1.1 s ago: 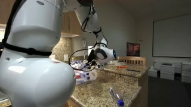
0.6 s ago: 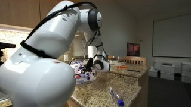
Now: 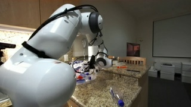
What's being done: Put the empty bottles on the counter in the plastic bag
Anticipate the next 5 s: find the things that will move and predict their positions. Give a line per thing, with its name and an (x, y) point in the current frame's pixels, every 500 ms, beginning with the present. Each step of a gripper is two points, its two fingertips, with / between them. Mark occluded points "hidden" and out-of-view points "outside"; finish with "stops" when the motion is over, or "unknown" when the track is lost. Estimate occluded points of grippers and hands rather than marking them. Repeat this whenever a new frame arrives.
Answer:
gripper: (82, 70)/(84, 65) (91, 64)/(92, 58) (98, 65)/(99, 58) (104, 66)/(106, 59) (104, 69)/(107, 63) (108, 73)/(113, 65) (111, 74)/(117, 66) (116, 79)/(125, 72) (115, 90)/(127, 86) (111, 99)/(124, 98) (115, 103)/(130, 104)

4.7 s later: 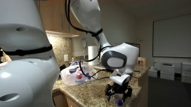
clear plastic bottle with blue cap: (116, 95) (116, 95) (117, 95) (117, 94) (111, 87) (100, 77) (90, 75) (82, 72) (79, 71) stops
gripper: (109, 100)/(123, 101) (118, 104)/(133, 106) (118, 104)/(127, 105) (119, 101)/(124, 101) (116, 94)/(120, 92) (104, 76)/(107, 74) (91, 72)/(94, 70) (86, 73)/(88, 71) (80, 70)/(82, 68) (81, 69)/(85, 66) (85, 71)/(91, 67)

